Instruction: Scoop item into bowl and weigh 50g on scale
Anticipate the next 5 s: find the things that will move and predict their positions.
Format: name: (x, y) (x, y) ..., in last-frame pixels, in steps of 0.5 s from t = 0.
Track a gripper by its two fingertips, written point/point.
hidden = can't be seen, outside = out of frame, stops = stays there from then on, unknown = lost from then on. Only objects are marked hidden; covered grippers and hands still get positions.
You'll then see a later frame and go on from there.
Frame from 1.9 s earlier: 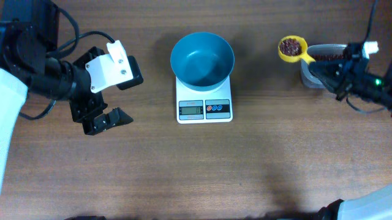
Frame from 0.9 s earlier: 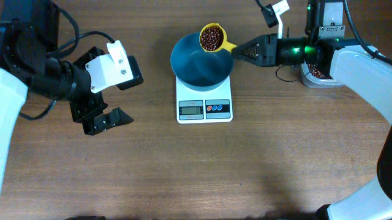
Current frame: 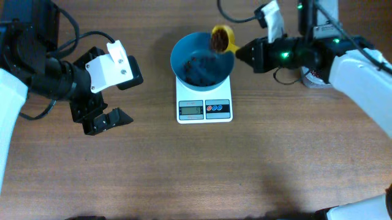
yellow measuring scoop: (227, 42) (221, 48) (221, 47) (220, 47) (221, 50) (220, 48) (217, 49) (235, 52) (288, 61) (333, 68) (347, 63)
robot's right gripper: (236, 55)/(236, 55) (230, 57)/(230, 57) (232, 52)/(232, 52) (230, 59)/(230, 58) (230, 57)/(230, 57) (230, 56)/(230, 56) (228, 57)/(228, 57) (227, 55)/(227, 55) (337, 48)/(337, 48) (325, 72)/(325, 72) (353, 68)/(353, 68)

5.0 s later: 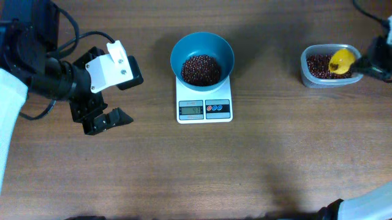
yellow measuring scoop: (347, 63) (351, 63) (343, 65) (327, 66) (350, 61) (303, 36) (247, 38) (218, 44) (223, 42) (220, 40) (218, 42)
robot's right gripper: (353, 68)/(353, 68) (350, 65)/(350, 65) (341, 75)/(341, 74) (328, 71)/(328, 71) (358, 67)/(358, 67) (326, 44)/(326, 44) (231, 53)/(232, 53) (227, 49)/(227, 49) (233, 46)/(233, 46) (232, 47)/(232, 47) (229, 47)/(229, 47)

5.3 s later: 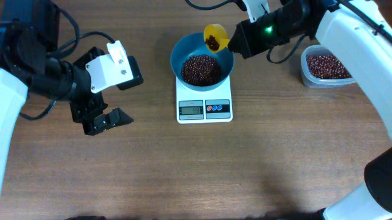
yellow measuring scoop: (221, 40) (236, 16) (327, 3) (343, 37) (346, 52) (347, 52) (279, 18) (214, 45) (213, 53) (205, 59) (199, 62)
robot's right gripper: (230, 47)/(230, 47) (255, 24)/(255, 24) outside (350, 46)/(350, 46) (354, 59)/(354, 59) (354, 57)/(354, 57) (282, 26)/(283, 26) (223, 50)/(223, 50) (223, 57)/(224, 57) (214, 62)/(215, 62) (206, 68)/(206, 67)

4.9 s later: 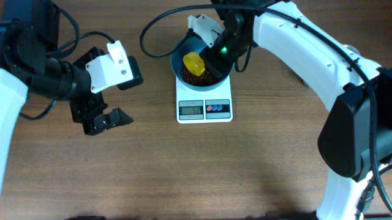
yellow measuring scoop: (197, 64) (205, 56) (213, 49) (202, 59) (199, 65) (207, 59) (214, 54) (215, 54) (210, 57) (205, 61) (201, 62)
blue bowl: (202, 61) (202, 61) (202, 61) (202, 61) (202, 61) (202, 61) (202, 61) (201, 62) (198, 65) (195, 68) (199, 66)
robot's right gripper: (206, 67)/(206, 67) (205, 69)/(205, 68) (222, 53)/(222, 53) (211, 63)/(212, 63) (210, 73)/(211, 73) (213, 72)/(213, 72) (225, 59)/(225, 59) (217, 61)/(217, 61) (212, 70)/(212, 70) (218, 65)/(218, 65) (221, 66)/(222, 66)

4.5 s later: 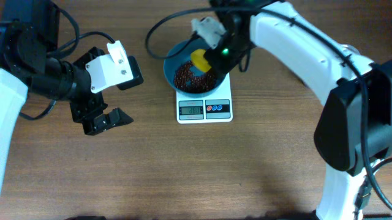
yellow measuring scoop: (205, 61) (201, 62) (198, 64) (200, 64) (208, 37) (284, 4) (347, 35) (361, 34) (375, 13) (368, 42) (342, 111)
blue bowl: (195, 68) (199, 66) (202, 63) stops
robot's right gripper: (218, 65)/(218, 65) (221, 66)/(222, 66) (213, 67)/(213, 67) (211, 69)/(211, 69) (222, 43)/(222, 43) (302, 15)/(302, 15) (370, 51)/(370, 51) (364, 45)/(364, 45) (327, 8)/(327, 8) outside (303, 127)/(303, 127)

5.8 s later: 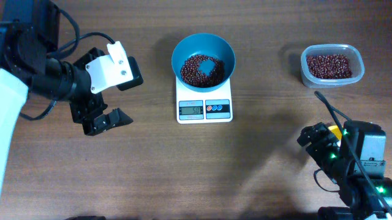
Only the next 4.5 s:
yellow measuring scoop: (334, 138) (325, 126) (325, 131) stops
robot's right gripper: (305, 130)/(327, 155) (291, 117)/(312, 142) (308, 119)/(335, 147) (311, 131)/(340, 159) (347, 87)/(379, 122) (388, 131)/outside (389, 140)/outside (354, 122)/outside (312, 104)/(358, 101) (298, 109)/(340, 103)

